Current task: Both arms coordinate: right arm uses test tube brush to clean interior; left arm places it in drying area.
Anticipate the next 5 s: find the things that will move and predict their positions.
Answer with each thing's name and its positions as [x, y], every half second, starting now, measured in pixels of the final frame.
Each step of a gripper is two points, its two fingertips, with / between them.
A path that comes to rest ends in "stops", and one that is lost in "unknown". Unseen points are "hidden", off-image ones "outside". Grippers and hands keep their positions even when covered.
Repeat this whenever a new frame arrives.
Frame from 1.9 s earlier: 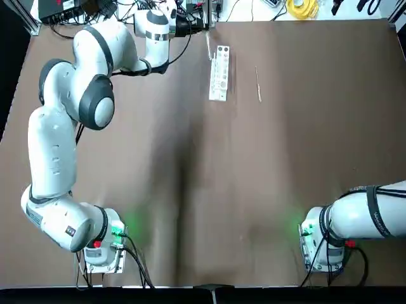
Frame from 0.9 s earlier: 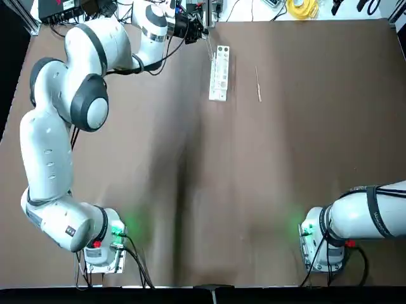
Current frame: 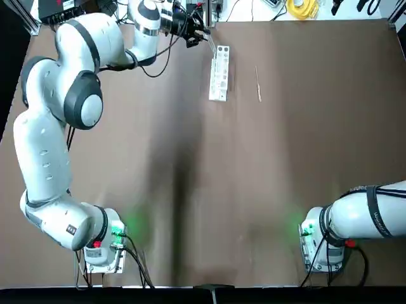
clear glass test tube: [211, 43] [209, 38] [207, 30] [202, 24] [200, 22] [198, 20] [202, 22] [208, 25] [211, 25] [213, 27] [215, 30]
left gripper: [209, 34]/[207, 39] [205, 31]/[203, 36] [203, 27]/[202, 31] [198, 27]/[198, 30] [196, 26]/[196, 30] [196, 26]/[196, 29] [201, 29]/[201, 32] [206, 31]/[207, 34] [210, 32]/[211, 35] [212, 34]/[213, 37] [214, 36]/[215, 39]
right gripper: [334, 15]/[359, 11] [334, 15]/[359, 11] [334, 15]/[359, 11] [334, 15]/[358, 11] [334, 15]/[358, 11] [334, 15]/[358, 11] [334, 15]/[358, 11] [334, 15]/[358, 11] [332, 17]/[356, 13] [328, 20]/[353, 16] [326, 22]/[351, 18]

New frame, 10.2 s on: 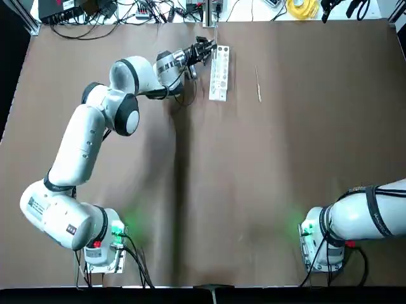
left gripper: [216, 45]/[217, 48] [215, 44]/[216, 48] [215, 43]/[216, 46] [215, 42]/[216, 46] [215, 44]/[217, 47] [215, 44]/[217, 48] [215, 44]/[217, 48] [215, 44]/[216, 49] [213, 42]/[216, 51] [211, 39]/[215, 54] [209, 35]/[214, 54]

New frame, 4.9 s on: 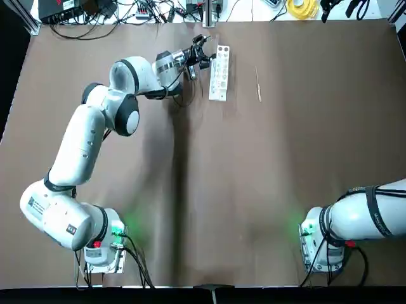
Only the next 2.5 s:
left gripper: [210, 37]/[215, 56] [207, 30]/[211, 50] [203, 22]/[208, 43] [192, 13]/[195, 36] [159, 11]/[157, 36] outside
right gripper: [324, 23]/[348, 18] [324, 22]/[349, 17] [324, 22]/[349, 17] [324, 22]/[349, 16] [324, 22]/[348, 16] [331, 17]/[356, 13]

